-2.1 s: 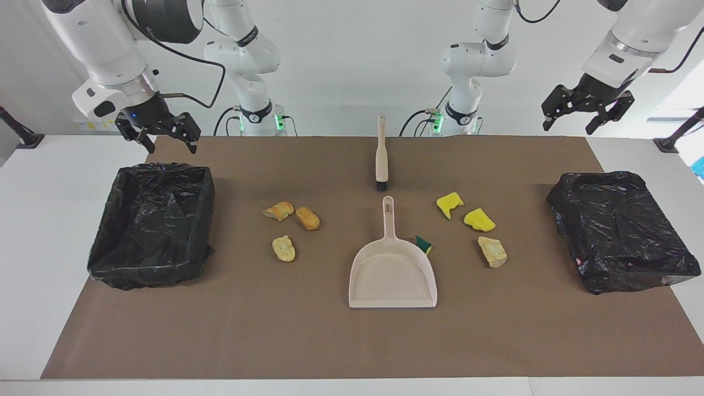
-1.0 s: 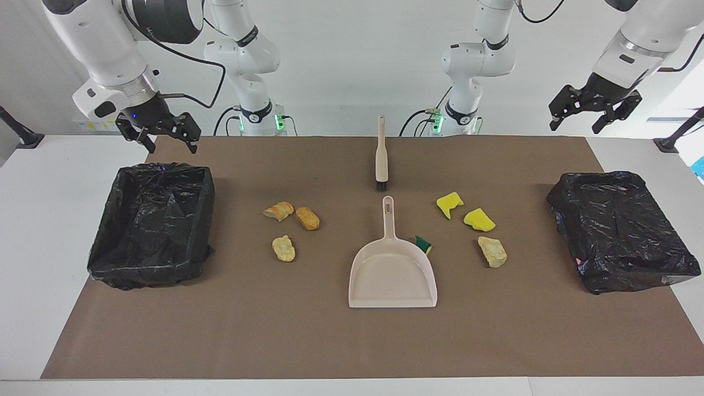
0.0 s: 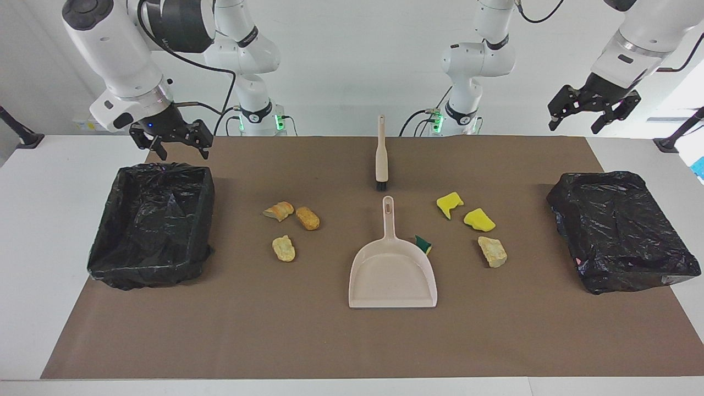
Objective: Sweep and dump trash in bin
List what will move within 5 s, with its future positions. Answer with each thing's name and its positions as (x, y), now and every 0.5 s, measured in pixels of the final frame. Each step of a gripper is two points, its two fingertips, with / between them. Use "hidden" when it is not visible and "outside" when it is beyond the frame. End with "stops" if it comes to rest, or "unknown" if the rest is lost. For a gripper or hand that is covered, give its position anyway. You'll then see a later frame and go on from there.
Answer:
beige hand brush: (382, 157) (382, 157) (382, 157) (382, 157) (382, 157) (382, 157) (382, 157) (382, 157) (382, 158) (394, 164) (449, 187)
robot's left gripper: (555, 128)/(594, 130) (555, 128)/(594, 130) (554, 127)/(594, 130) (520, 127)/(558, 131) (434, 126)/(466, 131) (388, 122)/(416, 125) (367, 130)/(392, 132) (370, 136)/(388, 136) (376, 138)/(383, 138) (402, 149)/(409, 148) (460, 172)/(467, 170)
robot's right gripper: (183, 169)/(222, 166) (185, 170)/(223, 168) (208, 198)/(245, 193) (229, 226)/(265, 221) (231, 227)/(267, 222) (233, 229)/(268, 224) (236, 231)/(270, 227) (237, 230)/(271, 226) (241, 229)/(275, 225) (271, 223)/(306, 222) (331, 212)/(363, 214)

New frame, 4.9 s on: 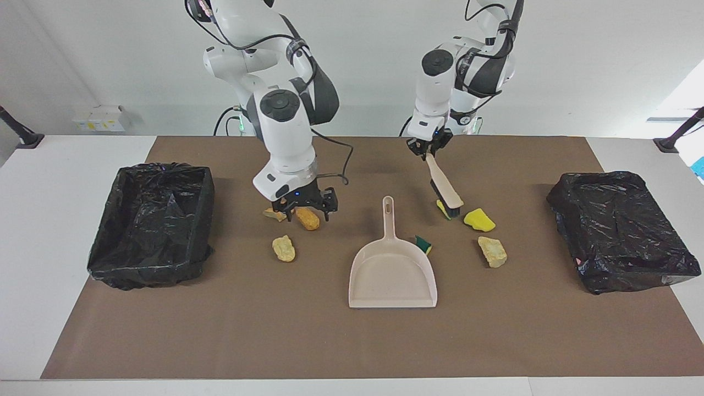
beige dustpan: (392, 267) (392, 267) (392, 267) (392, 267) (392, 268) (389, 268) (390, 271) (377, 261) (366, 243) (379, 232) (387, 224)
beige hand brush: (442, 184) (471, 196) (531, 216) (531, 228) (533, 231) (535, 236) (537, 239) (537, 234) (526, 229) (493, 225) (473, 223)
yellow sponge piece: (480, 220) (480, 220) (480, 220) (480, 220) (480, 220) (480, 220) (480, 220) (480, 220) (475, 219) (461, 215) (453, 212)
green and yellow sponge piece: (421, 248) (421, 248) (421, 248) (421, 248) (421, 248) (421, 248) (421, 248) (421, 248) (423, 246) (429, 241) (432, 239)
bread chunk with striped crust: (492, 252) (492, 252) (492, 252) (492, 252) (492, 252) (492, 252) (492, 252) (492, 252) (485, 251) (469, 248) (459, 246)
robot's left gripper: (445, 167)/(452, 165) (499, 182)/(507, 181) (515, 192)/(523, 191) (519, 196)/(527, 196) (535, 201)/(544, 203) (534, 207)/(543, 209) (535, 206)/(544, 209) (534, 201)/(543, 203) (524, 196)/(532, 196) (494, 195)/(502, 195) (440, 184)/(448, 186)
robot's right gripper: (315, 214)/(347, 216) (367, 211)/(398, 213) (369, 220)/(397, 220) (372, 224)/(388, 223) (371, 225)/(385, 225) (370, 228)/(382, 226) (359, 236)/(368, 232) (327, 235)/(333, 228) (326, 235)/(328, 226) (346, 226)/(346, 218) (347, 225)/(347, 217)

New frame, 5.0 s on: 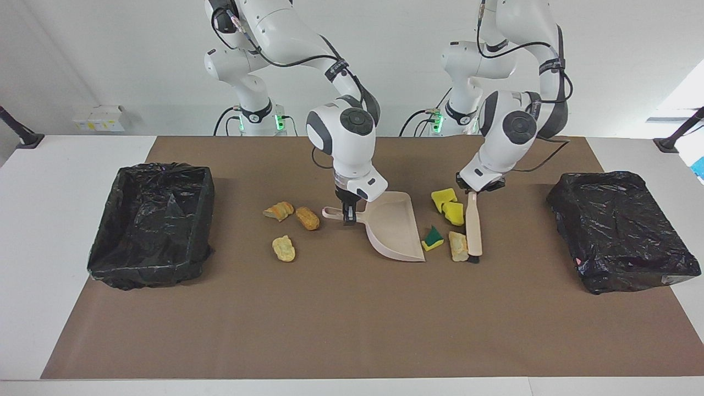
beige dustpan: (387, 224) (387, 224) (386, 222) (385, 219) (385, 218) (386, 219) (385, 223) (385, 224) (372, 225) (334, 224) (279, 225)
beige hand brush: (473, 223) (424, 201) (437, 183) (448, 171) (435, 180) (410, 194) (418, 183) (413, 171) (411, 166) (399, 151) (392, 146)
notched yellow sponge piece: (443, 198) (436, 187) (435, 187) (434, 187) (424, 191) (397, 205) (401, 203) (399, 202) (389, 202) (357, 199) (309, 199)
yellow sponge piece: (453, 212) (419, 200) (418, 203) (418, 202) (413, 204) (397, 215) (400, 215) (400, 214) (390, 214) (356, 212) (306, 213)
green and yellow sponge piece: (432, 239) (380, 229) (377, 228) (375, 225) (373, 224) (371, 226) (371, 230) (370, 232) (357, 231) (319, 230) (265, 231)
bread chunk with striped crust: (459, 246) (397, 228) (395, 224) (393, 221) (391, 221) (386, 226) (389, 229) (389, 230) (378, 230) (341, 228) (287, 229)
robot's left gripper: (437, 183)/(445, 185) (420, 170)/(428, 171) (432, 140)/(439, 137) (425, 152)/(430, 148) (390, 177)/(396, 175) (393, 169)/(400, 168) (405, 156)/(412, 154) (400, 144)/(407, 143) (400, 141)/(407, 139) (387, 128)/(394, 127) (382, 126)/(389, 125)
robot's right gripper: (347, 225)/(347, 217) (347, 225)/(346, 217) (344, 227)/(342, 219) (343, 227)/(341, 219) (344, 228)/(342, 219) (343, 228)/(341, 220) (341, 232)/(340, 224) (342, 233)/(340, 225) (326, 235)/(325, 227) (286, 230)/(286, 221) (225, 229)/(227, 219)

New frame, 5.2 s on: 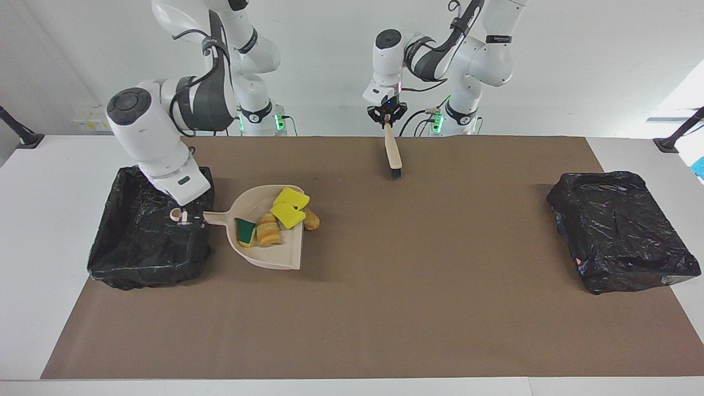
beige dustpan: (260, 225) (209, 209) (149, 195) (96, 189) (68, 183) (47, 176) (40, 168) (79, 174) (150, 187) (230, 212) (298, 238)
notched yellow sponge piece: (292, 200) (248, 186) (194, 176) (159, 187) (154, 205) (144, 212) stops
yellow sponge piece: (288, 215) (242, 200) (186, 191) (144, 199) (134, 217) (125, 223) stops
green and yellow sponge piece: (245, 232) (195, 214) (136, 198) (96, 194) (127, 199) (168, 205) (168, 205) (168, 205) hidden (168, 205) (168, 205)
bread chunk with striped crust: (268, 230) (219, 215) (162, 201) (133, 209) (147, 228) stops
robot's left gripper: (381, 128)/(388, 127) (381, 132)/(390, 131) (377, 151)/(403, 150) (438, 162)/(471, 162) (515, 132)/(553, 133) (532, 140)/(570, 142) (538, 134)/(578, 137) (538, 132)/(578, 135) (538, 132)/(578, 135) (536, 132)/(577, 135) (542, 132)/(583, 134)
robot's right gripper: (205, 228)/(208, 218) (153, 206)/(158, 196) (89, 186)/(95, 176) (29, 167)/(35, 157) outside/(4, 147) outside outside (2, 140)/(10, 131) (87, 169)/(93, 160) (179, 194)/(185, 185) (257, 215)/(265, 209)

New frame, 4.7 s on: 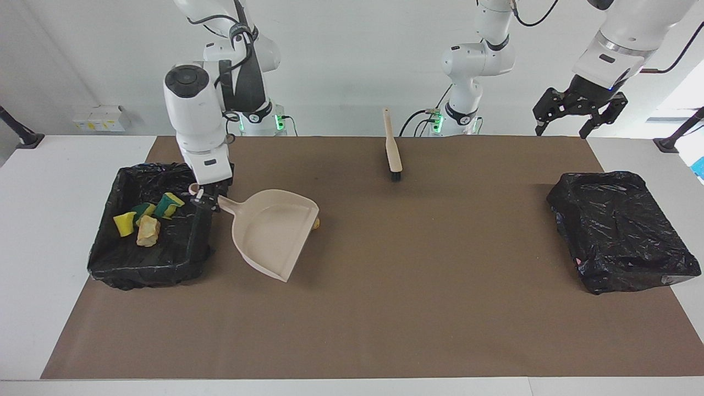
beige dustpan: (268, 229) (325, 246) (377, 262) (402, 273) stops
robot's left gripper: (541, 132)/(582, 134) (542, 132)/(583, 134) (545, 133)/(585, 134) (545, 133)/(585, 134) (543, 132)/(583, 134) (504, 160)/(544, 162) (432, 210)/(467, 208) (386, 223)/(418, 222) (368, 232)/(397, 231) (381, 238)/(401, 237) (392, 236)/(403, 235)
robot's right gripper: (217, 211)/(223, 202) (288, 211)/(298, 207) (362, 218)/(372, 216) (379, 233)/(396, 231) (360, 218)/(391, 216) (349, 178)/(379, 175) (355, 151)/(382, 148) (370, 135)/(395, 131) (375, 137)/(394, 134) (383, 136)/(397, 134) (381, 136)/(388, 135)

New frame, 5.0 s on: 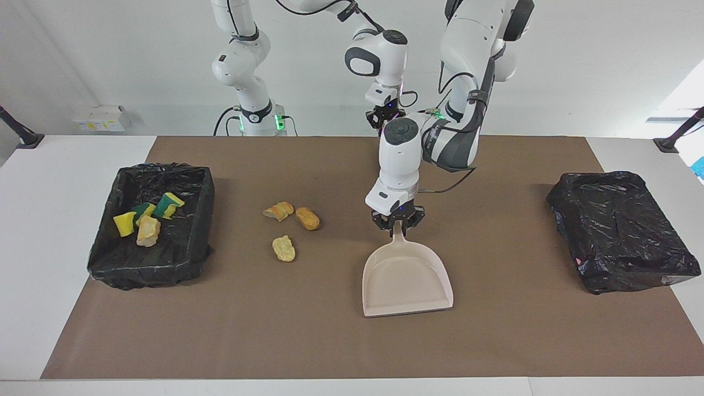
beige dustpan: (406, 273) (409, 271) (410, 237) (409, 218) (405, 211) (404, 208) (404, 208) (403, 208) (401, 214) stops
beige hand brush: hidden (361, 153) (307, 167) (260, 189) (274, 194) (303, 199) (351, 205) (374, 198) (360, 200) (295, 222) (250, 241)
small croissant piece: (279, 210) (279, 210) (279, 210) (279, 210) (291, 206) (316, 202) (363, 205) (390, 194) (393, 199) stops
golden brown nugget: (308, 218) (308, 218) (308, 218) (308, 218) (308, 218) (317, 218) (368, 222) (399, 211) (403, 217) stops
robot's left gripper: (393, 235)/(403, 234) (417, 228)/(428, 231) (438, 207)/(444, 215) (440, 195)/(445, 203) (435, 190)/(439, 197) (435, 189)/(439, 197) (435, 190)/(439, 197) (436, 191)/(439, 199) (435, 197)/(438, 204) stops
robot's right gripper: (381, 136)/(387, 135) (358, 136)/(365, 137) (309, 142)/(317, 144) (264, 165)/(271, 167) (262, 175)/(270, 176) (306, 178)/(314, 179) (347, 184)/(354, 184) (362, 178)/(368, 175) (347, 179)/(355, 176) (285, 200)/(293, 198) (245, 219)/(253, 217)

